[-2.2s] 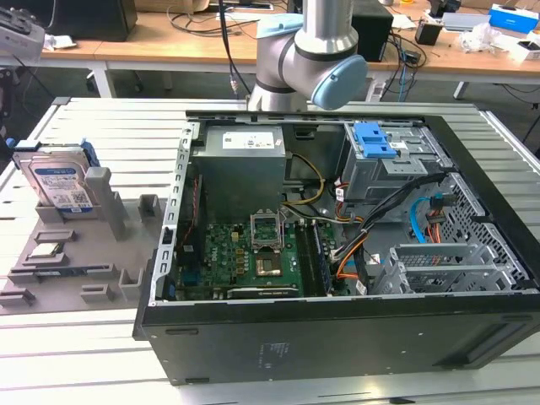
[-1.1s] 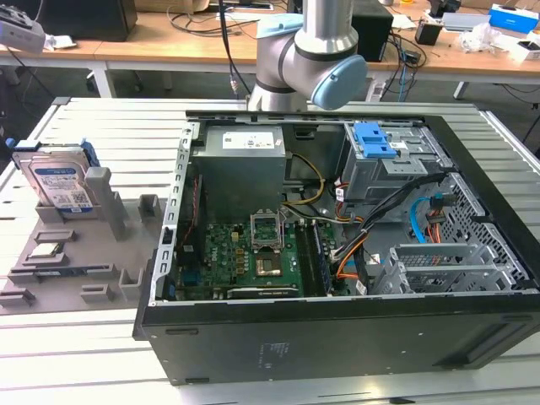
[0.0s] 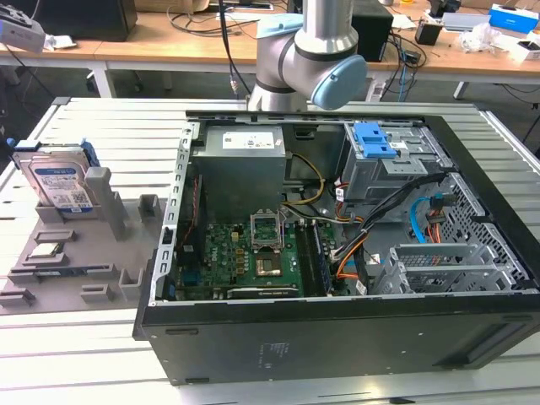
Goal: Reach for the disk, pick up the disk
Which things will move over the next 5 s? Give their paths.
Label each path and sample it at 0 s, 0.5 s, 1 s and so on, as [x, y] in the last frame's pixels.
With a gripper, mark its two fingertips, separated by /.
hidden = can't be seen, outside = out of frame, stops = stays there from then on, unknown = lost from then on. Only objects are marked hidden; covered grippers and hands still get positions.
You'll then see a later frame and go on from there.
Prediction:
black robot gripper: [3, 145]/[0, 168] [3, 145]/[0, 168] [6, 144]/[0, 166] [11, 142]/[0, 164] [18, 131]/[3, 152] [24, 124]/[8, 145] [29, 121]/[13, 142] [32, 125]/[16, 146] [36, 130]/[20, 152] [39, 137]/[24, 159] [44, 143]/[29, 165]

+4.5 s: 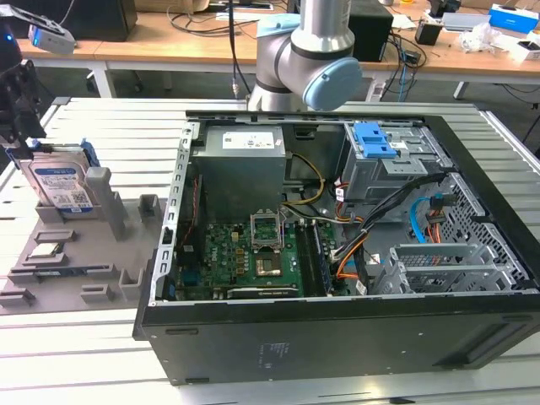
black robot gripper: [39, 137]/[24, 159] [44, 143]/[29, 165] [49, 150]/[34, 172] [55, 156]/[39, 179] [56, 158]/[41, 181] [55, 159]/[42, 180] [54, 163]/[44, 179] [53, 165]/[45, 178] [53, 165]/[45, 178] [52, 163]/[44, 177] [49, 157]/[41, 171]

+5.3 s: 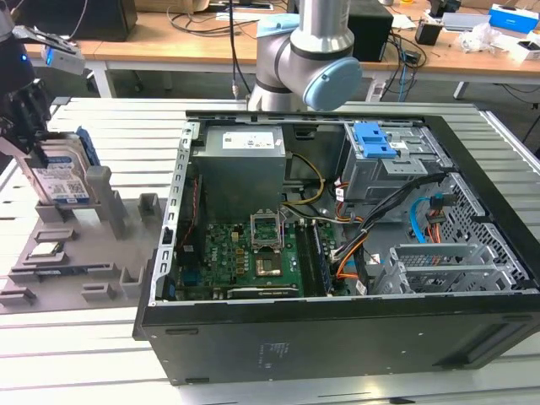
hard disk in blue caddy: [58, 170] [55, 164] [51, 157] [47, 148] [43, 140] [40, 134] [37, 127] [33, 118] [29, 108] [24, 98] [19, 87]
black robot gripper: [47, 153]/[38, 166] [43, 145]/[34, 159] [39, 138]/[29, 151] [34, 128]/[24, 142] [29, 119]/[19, 133] [24, 112]/[14, 125] [20, 104]/[10, 118] outside outside outside outside

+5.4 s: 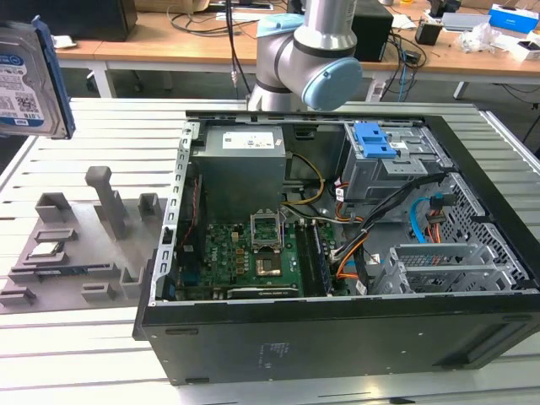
hard disk in blue caddy: [15, 79] [11, 68] [7, 57] [3, 46] [2, 35] [1, 26] [1, 18] [0, 11] stops

